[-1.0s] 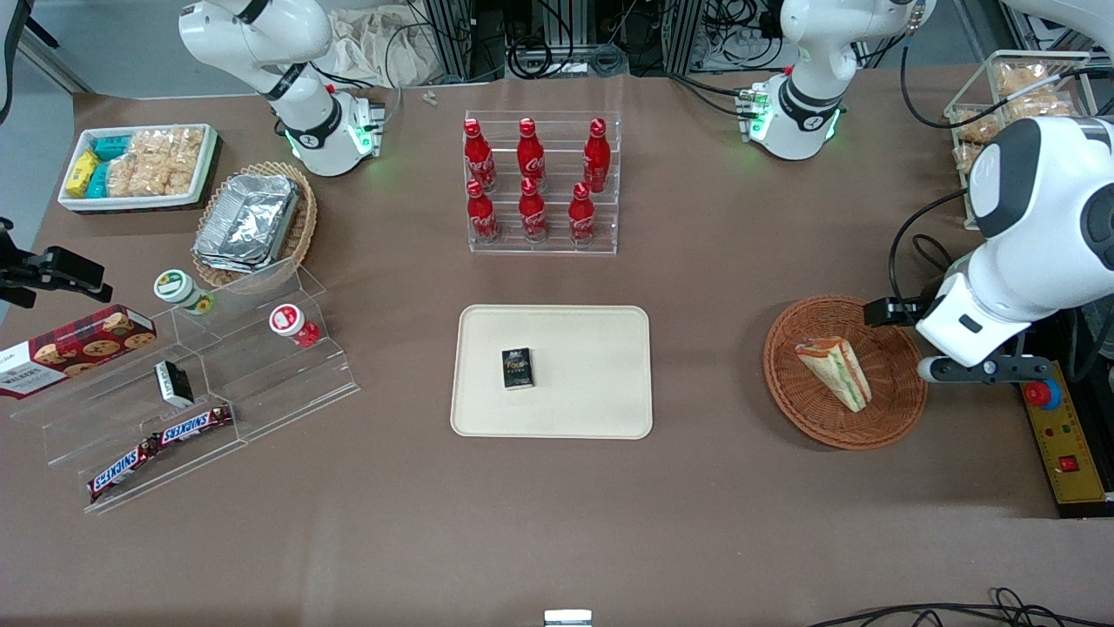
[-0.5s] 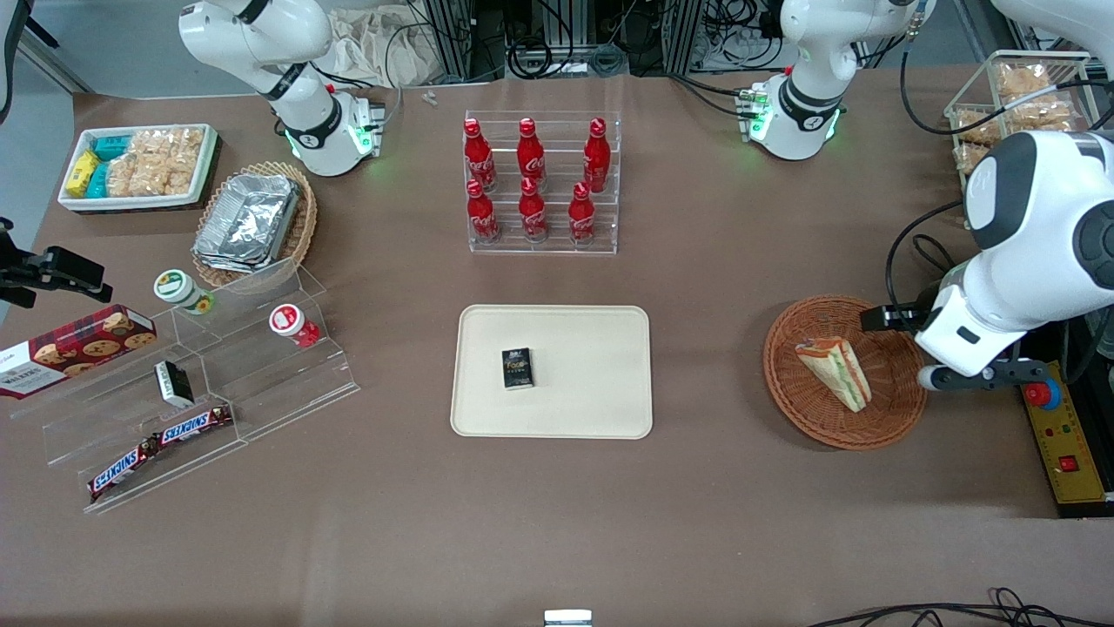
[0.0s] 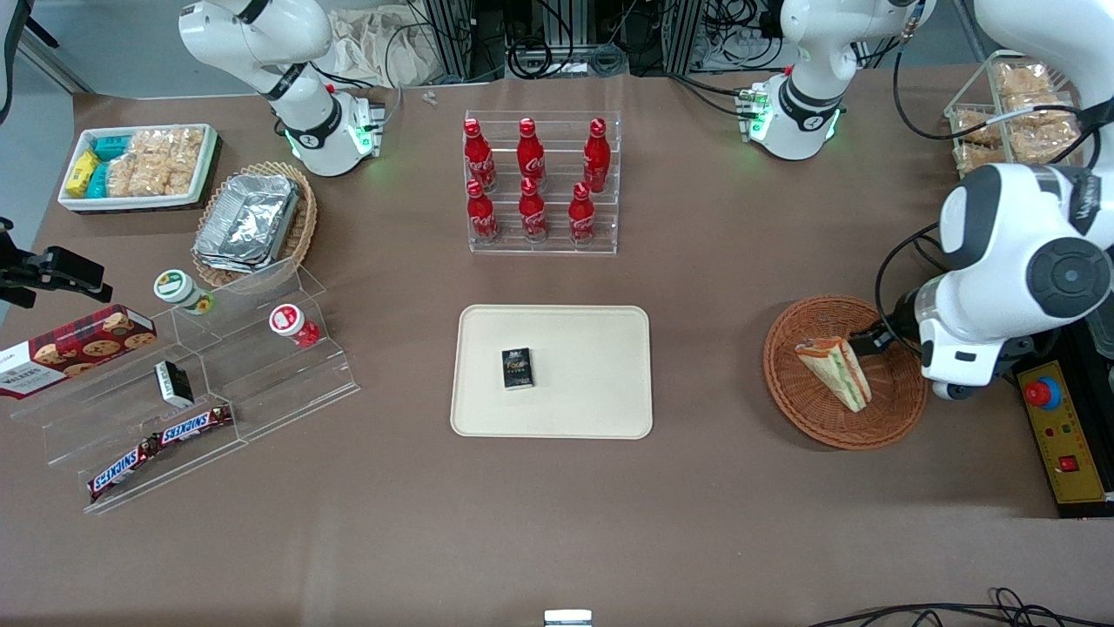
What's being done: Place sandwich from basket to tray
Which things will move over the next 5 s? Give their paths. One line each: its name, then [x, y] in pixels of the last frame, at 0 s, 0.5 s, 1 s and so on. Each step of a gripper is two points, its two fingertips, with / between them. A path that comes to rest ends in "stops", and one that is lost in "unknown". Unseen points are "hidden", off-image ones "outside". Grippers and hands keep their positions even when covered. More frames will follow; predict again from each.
wrapped triangular sandwich: [835, 371] [835, 371] [835, 371] [835, 371] [835, 371] [837, 368] [831, 361] [782, 345] [707, 343] hidden [618, 375]
gripper: [861, 347]/[906, 314] [844, 350]/[881, 314] [832, 356]/[867, 322] [827, 362]/[861, 330] [832, 369]/[864, 336] [829, 377]/[853, 350] [828, 370]/[841, 357] [783, 336]/[794, 332] [652, 353]/[663, 350] [616, 364]/[626, 363] [607, 368]/[618, 367]

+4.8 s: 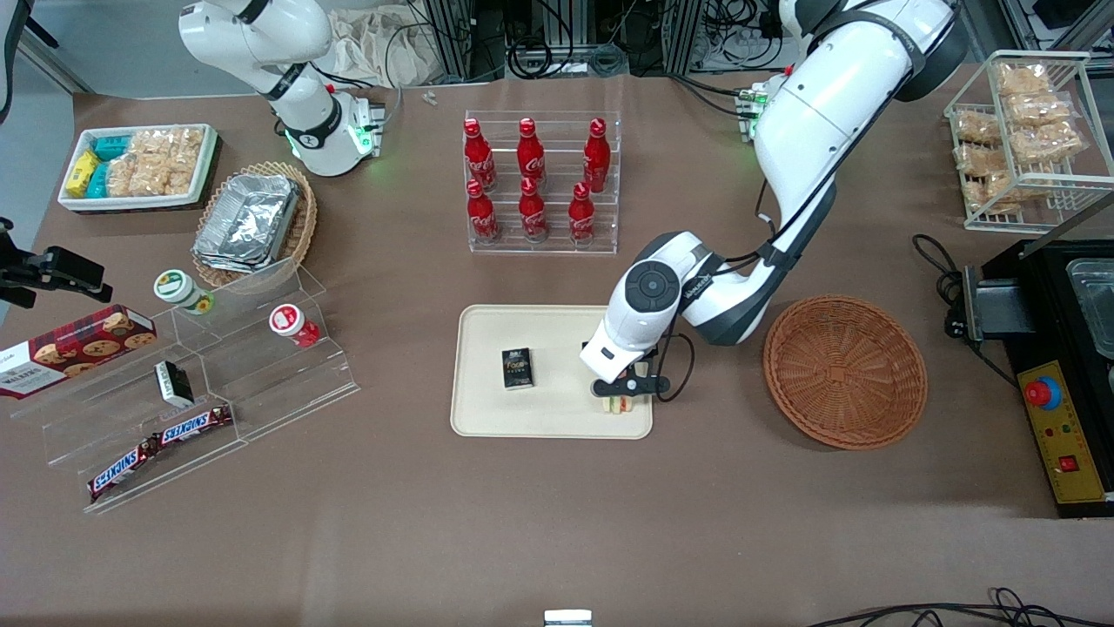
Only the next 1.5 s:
gripper: [608, 368]/[617, 367] [615, 374]/[649, 369] [651, 360]/[703, 346] [766, 319]/[825, 314]

